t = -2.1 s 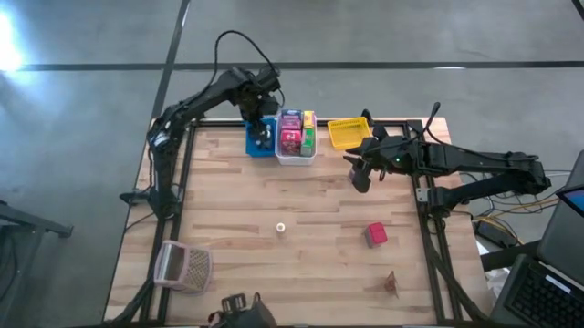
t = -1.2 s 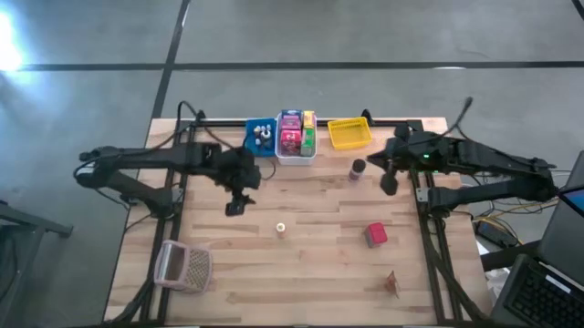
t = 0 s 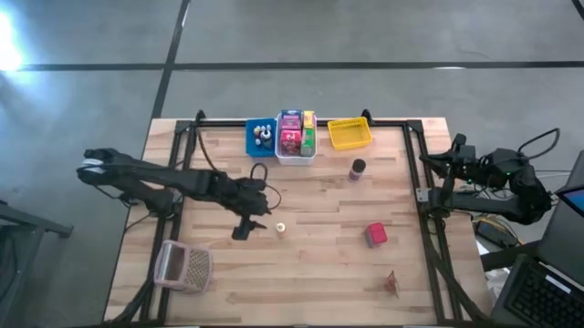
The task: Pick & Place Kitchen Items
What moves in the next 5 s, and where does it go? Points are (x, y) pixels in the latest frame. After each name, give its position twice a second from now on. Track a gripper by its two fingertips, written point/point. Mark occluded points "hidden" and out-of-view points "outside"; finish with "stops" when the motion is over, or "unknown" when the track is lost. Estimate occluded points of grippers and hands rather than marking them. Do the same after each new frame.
small bottle with white cap: (280, 231) (280, 231) (280, 231) (280, 231) (280, 230) (276, 224) (265, 186) (257, 150) (256, 138) (258, 139) (258, 142)
robot's left gripper: (270, 214)/(266, 228) (275, 219)/(272, 233) (284, 223)/(281, 237) (285, 222)/(282, 236) (284, 221)/(283, 232) (282, 222)/(281, 230) (266, 179)/(267, 187) (252, 138)/(256, 145) (258, 132)/(261, 138) stops

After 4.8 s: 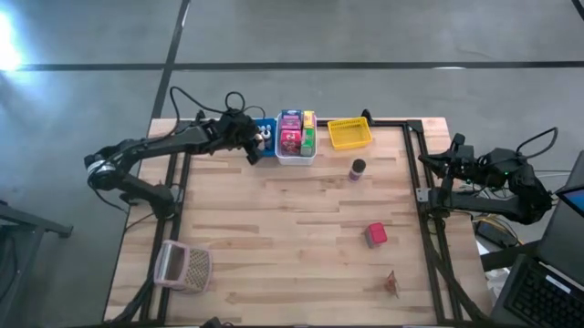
robot's left gripper: (258, 134)/(261, 140) (257, 139)/(260, 144) (258, 139)/(263, 145) (258, 138)/(263, 146) (256, 132)/(262, 143) (254, 128)/(261, 141) (257, 162)/(259, 178) (246, 189)/(246, 205) (240, 189)/(242, 203) (237, 184)/(241, 198) (237, 184)/(241, 197)
robot's right gripper: (418, 158)/(418, 158) (418, 158)/(418, 158) (418, 158)/(418, 158) (418, 158)/(418, 158) (418, 158)/(418, 158) (418, 158)/(418, 158) (423, 148)/(423, 148) (393, 153)/(393, 153) (382, 155)/(382, 154) (372, 161)/(377, 156) (361, 163)/(372, 155)

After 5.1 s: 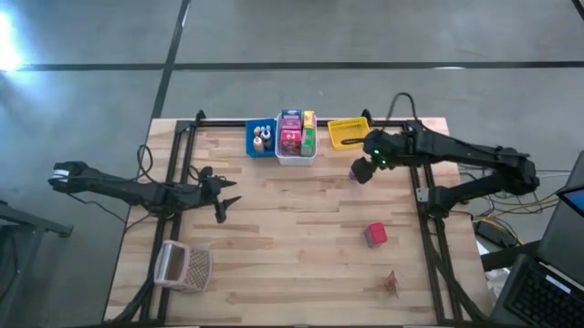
spice jar with black lid: (357, 169) hidden hidden hidden hidden hidden hidden (343, 124) stops
robot's right gripper: (359, 163)/(370, 155) (356, 169)/(368, 159) (354, 169)/(365, 160) (352, 173)/(363, 163) (354, 170)/(362, 162) (351, 160)/(359, 152) (341, 128)/(351, 121) (340, 123)/(350, 117) (335, 129)/(344, 122) (334, 128)/(344, 120) (340, 121)/(352, 109)

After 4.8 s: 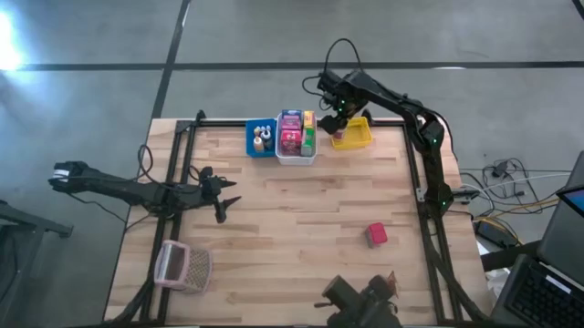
spice tin with red lid: (375, 235) (375, 235) (375, 235) (375, 235) (375, 235) (375, 235) (377, 233) (373, 228) (366, 209) (363, 165) (365, 136)
robot's right gripper: (335, 127)/(347, 117) (338, 120)/(349, 109) (359, 163)/(370, 155) (377, 211)/(394, 202) (372, 235)/(390, 225) (369, 239)/(387, 229) (369, 235)/(383, 227) (370, 235)/(381, 228) (359, 213)/(370, 206) (355, 167)/(367, 162) (361, 131)/(374, 128)

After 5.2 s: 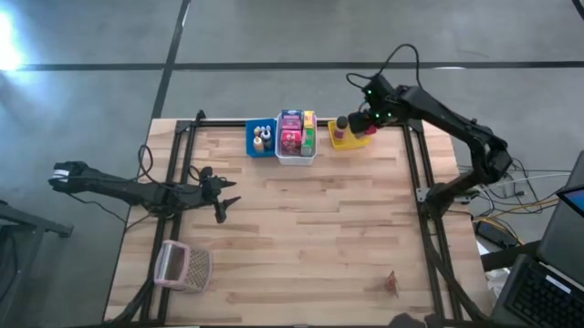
spice tin with red lid: (365, 127) (362, 123) (357, 130) stops
robot's right gripper: (359, 125)/(371, 122) (357, 120)/(368, 117) (356, 124)/(367, 121) (357, 122)/(365, 119) (365, 121)/(371, 119) (364, 128)/(370, 126) (371, 135)/(374, 133) (384, 189)/(389, 186) (396, 246)/(406, 241) (394, 279)/(406, 272) (389, 290)/(401, 283)

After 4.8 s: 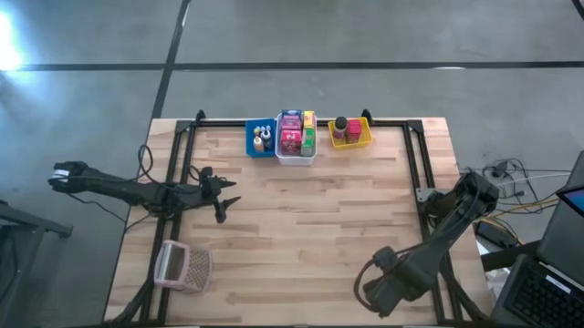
small red-brown packet: hidden hidden hidden hidden hidden (386, 139) (372, 129) (369, 123) stops
robot's right gripper: (391, 288)/(403, 282) (391, 286)/(401, 280) (396, 280)/(397, 280) (386, 234)/(386, 234) (385, 160)/(385, 160) (380, 132)/(380, 132) (371, 120)/(371, 120) (371, 111)/(371, 111) (367, 117)/(367, 117) (368, 114)/(368, 114) (372, 112)/(372, 112)

